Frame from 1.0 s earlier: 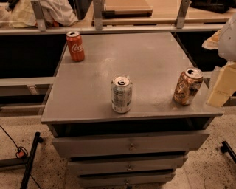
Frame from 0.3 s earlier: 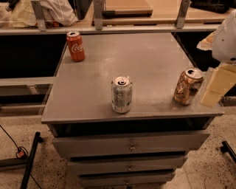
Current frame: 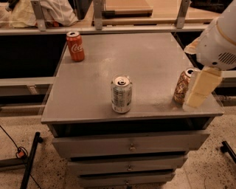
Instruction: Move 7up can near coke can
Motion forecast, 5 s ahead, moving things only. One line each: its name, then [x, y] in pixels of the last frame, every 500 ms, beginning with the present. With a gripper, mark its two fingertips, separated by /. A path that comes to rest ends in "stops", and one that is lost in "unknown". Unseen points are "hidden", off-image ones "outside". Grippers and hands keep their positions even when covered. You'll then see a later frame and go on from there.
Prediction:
silver 7up can: [122, 94] [122, 94] [122, 94] [122, 94] [120, 96] [115, 96] [113, 91] [116, 74] [113, 60] [104, 55] [95, 54]
robot gripper: [187, 109]/[184, 51] [166, 109]/[164, 57] [146, 109]/[146, 63] [131, 106]/[132, 70] [119, 100]/[117, 79] [113, 100]/[111, 80] [111, 94]/[110, 76] [112, 76]/[112, 61] [108, 62]/[109, 49] [98, 55]/[100, 44] [88, 54]/[90, 44]

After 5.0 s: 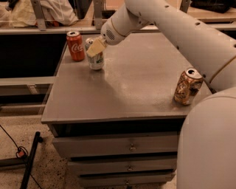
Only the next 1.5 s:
robot gripper: [88, 54]/[90, 44] [85, 56]/[90, 42] [82, 58]/[89, 41] [80, 59]/[88, 40]

